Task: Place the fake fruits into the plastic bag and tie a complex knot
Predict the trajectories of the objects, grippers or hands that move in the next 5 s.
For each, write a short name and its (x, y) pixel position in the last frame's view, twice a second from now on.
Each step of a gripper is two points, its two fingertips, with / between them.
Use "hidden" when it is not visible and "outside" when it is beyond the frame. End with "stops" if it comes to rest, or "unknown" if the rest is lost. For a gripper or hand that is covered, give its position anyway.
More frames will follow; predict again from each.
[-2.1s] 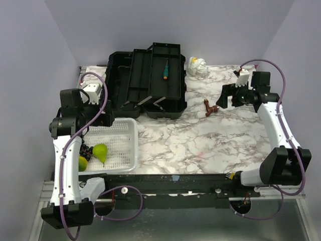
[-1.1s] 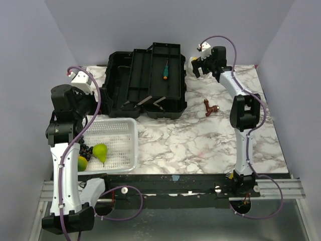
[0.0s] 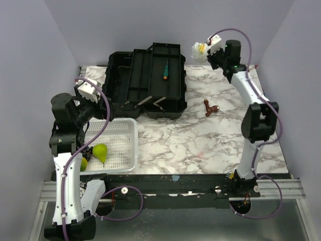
white lemon-print plastic bag: (201, 52) (199, 78) (185, 122) (176, 126) (169, 128) (175, 137) (172, 136) (178, 135) (177, 133) (173, 128) (164, 130)
robot's left gripper: (100, 95)/(119, 104) (144, 110)/(148, 134) (187, 123)/(183, 145) (163, 120)/(164, 120) (159, 120)/(159, 120) (168, 130)/(168, 130) (141, 97)/(150, 112) (167, 125)/(164, 149) (154, 125)/(154, 125) (146, 117)/(146, 117) (151, 116)/(151, 116)
robot's right gripper: (207, 60)/(207, 60) (202, 107)/(203, 107) (189, 135)/(189, 135) (193, 133)/(193, 133) (195, 130)/(200, 117) (181, 140)/(183, 121) (186, 131)/(186, 131) (184, 140)/(184, 140) (190, 131)/(190, 131) (201, 125)/(204, 125) (178, 143)/(183, 128)

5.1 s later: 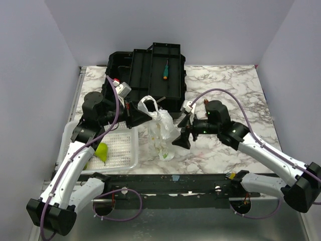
white lemon-print plastic bag: (162, 131) (158, 127) (154, 123) (155, 123) (155, 122) (160, 128) (168, 131) (175, 134) (177, 140) (176, 138) (175, 137)
robot's left gripper: (152, 117)/(152, 117) (146, 107)/(146, 107) (146, 105)/(146, 105) (152, 109)/(152, 109) (152, 110)/(152, 110) (153, 108)/(153, 108) (141, 90)/(145, 95) (151, 119)/(153, 139) (179, 129)/(174, 147) (167, 133)/(167, 134) (152, 118)/(152, 120)
robot's right gripper: (172, 142)/(178, 126) (173, 134)/(173, 133) (173, 140)/(181, 126) (155, 126)/(163, 112) (161, 125)/(170, 111) (159, 120)/(159, 120) (171, 119)/(171, 119) (176, 122)/(176, 122) (175, 126)/(175, 126) (180, 124)/(180, 124) (184, 126)/(184, 126)

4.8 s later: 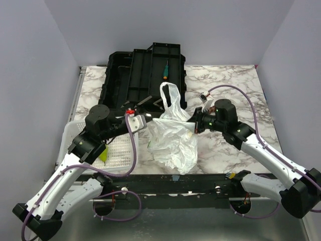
white lemon-print plastic bag: (174, 136) (177, 138) (174, 137) (177, 138) (177, 137) (176, 122) (178, 119) (179, 137) (172, 134) (169, 120) (165, 120)
robot's left gripper: (153, 117)/(153, 117) (156, 115)/(159, 138) (155, 127)/(155, 127) (144, 105)/(150, 129) (179, 155)/(170, 176) (173, 143)/(173, 143) (161, 125)/(161, 125) (155, 151)/(155, 151) (157, 119)/(157, 119) (154, 109)/(154, 109) (151, 107)/(151, 107)
robot's right gripper: (183, 125)/(183, 125) (182, 127)/(182, 127) (185, 127)/(185, 127) (184, 130)/(185, 130) (181, 129)/(181, 129) (178, 126)/(187, 127) (187, 112)/(198, 103) (199, 100)/(210, 103) (205, 110)/(215, 102) (196, 128)/(201, 114) (189, 132)/(192, 123)

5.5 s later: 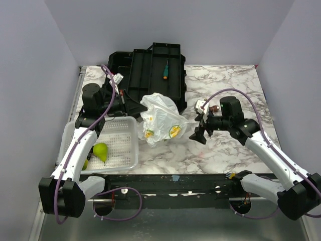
white lemon-print plastic bag: (161, 120) (161, 119) (164, 120) (173, 128) (174, 135) (175, 137) (176, 138) (175, 136) (173, 135) stops
robot's left gripper: (147, 107)/(147, 107) (147, 106)/(147, 106) (140, 102)/(140, 102) (164, 115)/(164, 115) (165, 114)/(168, 121) (144, 121)/(147, 140) (154, 133)/(154, 135) (131, 120)/(131, 121) (139, 119)/(145, 132) (139, 130)/(146, 135) (147, 129)/(151, 130)
robot's right gripper: (189, 137)/(194, 120) (181, 129)/(181, 128) (200, 124)/(201, 123) (179, 128)/(182, 108) (177, 125)/(177, 124) (183, 132)/(183, 132) (183, 134)/(183, 133) (195, 129)/(195, 129) (190, 128)/(190, 128) (189, 128)/(189, 128) (187, 128)/(187, 128)

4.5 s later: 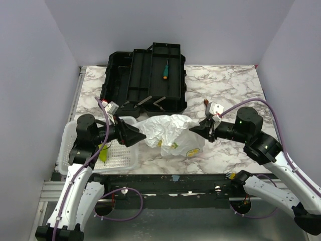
white lemon-print plastic bag: (172, 135) (172, 133) (166, 135) (166, 139) (167, 144) (170, 137) (157, 120) (157, 115) (172, 103) (174, 95) (174, 88)
robot's left gripper: (139, 130)/(146, 135) (147, 129)/(151, 130) (130, 119)/(131, 119) (128, 112)/(138, 125) (155, 111)/(156, 134) (162, 121)/(162, 122) (146, 98)/(146, 98) (135, 68)/(142, 72) (118, 92)/(135, 108) (148, 114)/(156, 129) (164, 115)/(164, 115)
robot's right gripper: (189, 128)/(189, 128) (187, 128)/(187, 128) (194, 126)/(194, 126) (191, 124)/(191, 123) (181, 132)/(181, 132) (182, 142)/(183, 123) (182, 143)/(185, 133) (178, 130)/(178, 130) (186, 105)/(186, 105) (186, 95)/(186, 95) (186, 93)/(186, 93)

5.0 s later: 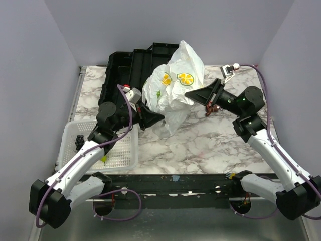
white lemon-print plastic bag: (174, 88) (175, 93) (187, 112) (187, 126) (188, 145) (186, 139) (184, 123) (177, 119) (170, 125) (170, 140) (165, 147)
robot's left gripper: (164, 115)/(164, 115) (129, 104)/(129, 104) (152, 139)/(152, 139) (154, 140)/(154, 140) (155, 141)/(155, 141) (154, 143)/(154, 143) (149, 149)/(148, 150) (149, 130)/(151, 151) (150, 111)/(162, 124) (151, 122)/(151, 122) (158, 127)/(158, 127)
robot's right gripper: (186, 93)/(186, 93) (214, 99)/(214, 99) (214, 109)/(225, 111) (200, 93)/(212, 84) (162, 120)/(169, 103) (161, 130)/(166, 113) (164, 102)/(164, 102) (179, 96)/(179, 96) (179, 97)/(179, 97) (188, 123)/(197, 112) (181, 131)/(188, 113)

